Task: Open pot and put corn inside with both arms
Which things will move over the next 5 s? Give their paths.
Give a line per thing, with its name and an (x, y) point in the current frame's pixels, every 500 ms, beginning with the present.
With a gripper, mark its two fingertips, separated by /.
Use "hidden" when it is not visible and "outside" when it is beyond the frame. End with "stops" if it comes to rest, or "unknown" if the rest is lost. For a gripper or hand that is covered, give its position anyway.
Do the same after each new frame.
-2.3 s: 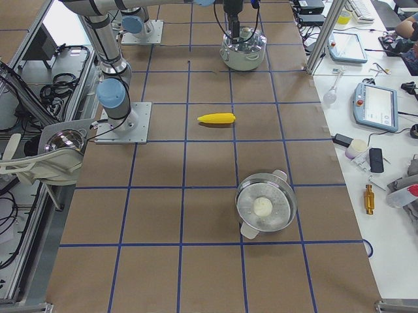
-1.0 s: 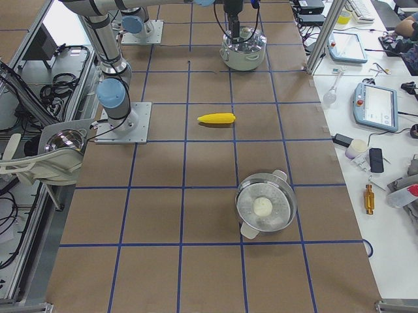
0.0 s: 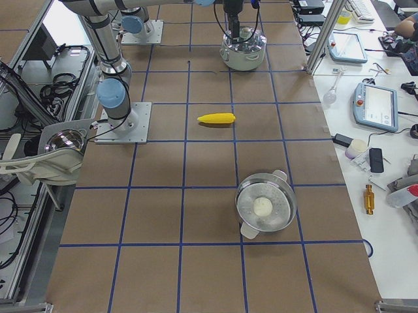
glass pot lid: (244, 38) (244, 38) (244, 38) (244, 38) (244, 38) (244, 38) (244, 34) (244, 30) (241, 16) (238, 15) (235, 15)
robot's left gripper: outside outside (241, 7)/(243, 15) (245, 23)/(248, 31) (244, 28)/(248, 36) (244, 31)/(247, 37) (245, 32)/(247, 37) (244, 26)/(246, 30) (241, 8)/(242, 13) outside/(233, 2) (234, 4)/(233, 8)

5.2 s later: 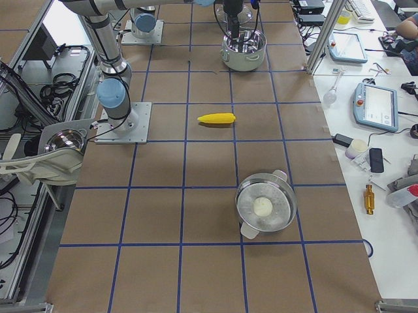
yellow corn cob: (217, 119) (217, 119) (217, 119) (217, 119) (217, 119) (217, 119) (217, 119) (217, 119) (217, 119) (219, 116) (227, 105)
robot's left gripper: (234, 8)/(234, 12) (233, 12)/(232, 16) (232, 13)/(232, 17) (231, 13)/(232, 17) (231, 11)/(232, 16) (227, 0)/(229, 7) outside outside outside stops
robot's right gripper: (231, 31)/(234, 44) (231, 32)/(234, 44) (233, 41)/(236, 53) (236, 74)/(237, 87) (232, 98)/(233, 112) (221, 114)/(221, 128) (223, 110)/(223, 124) (224, 111)/(226, 124) (224, 114)/(225, 125) (225, 117)/(226, 123) (234, 109)/(235, 115)

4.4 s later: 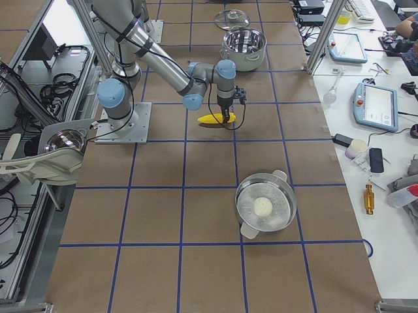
yellow corn cob: (217, 119) (225, 108) (233, 89) (239, 52) (241, 36) (240, 33) (242, 39) (243, 45) (244, 50) stops
robot's right gripper: (224, 117)/(225, 123) (231, 112)/(233, 118) (241, 85)/(242, 91) (247, 49)/(247, 54) (249, 33)/(248, 38) (246, 32)/(246, 37) (246, 32)/(247, 42) (247, 25)/(247, 40) (242, 30)/(241, 43) (232, 32)/(233, 44) (232, 31)/(233, 44)

